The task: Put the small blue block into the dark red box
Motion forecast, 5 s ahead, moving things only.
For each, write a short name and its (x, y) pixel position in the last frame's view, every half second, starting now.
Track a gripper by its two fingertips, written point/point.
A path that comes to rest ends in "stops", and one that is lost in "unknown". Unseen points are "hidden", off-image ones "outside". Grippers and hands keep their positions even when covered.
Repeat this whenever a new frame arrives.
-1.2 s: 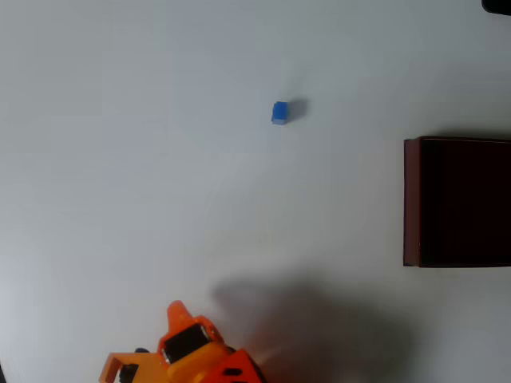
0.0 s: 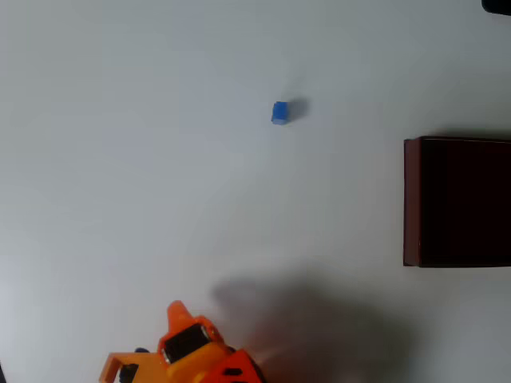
gripper: (181, 307)/(181, 307) (171, 294)/(171, 292) (160, 237)/(197, 216) (200, 169)/(262, 159) (217, 80)/(278, 76) (288, 92)/(344, 99) (261, 98)/(313, 104) (259, 99)/(309, 105) (259, 105)/(308, 110) (259, 104)/(307, 108) (259, 101)/(306, 103)

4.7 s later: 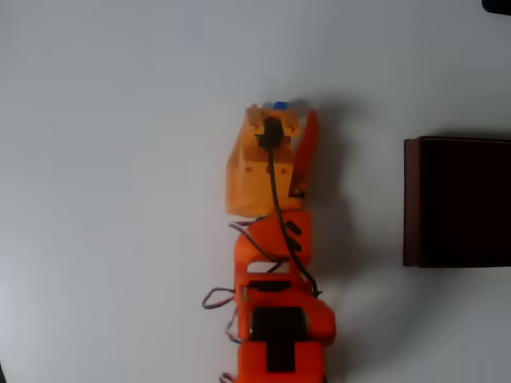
small blue block: (279, 113) (278, 113) (269, 113) (270, 114) hidden hidden hidden hidden (491, 225) stops
gripper: (259, 102)/(307, 105) (259, 103)/(304, 105) (259, 102)/(284, 104) (261, 103)/(267, 103) (322, 103)/(328, 103) (433, 203)/(439, 203) (480, 231)/(496, 231) (469, 230)/(489, 225) (314, 256)/(314, 256) (209, 294)/(209, 294) (189, 305)/(189, 305)

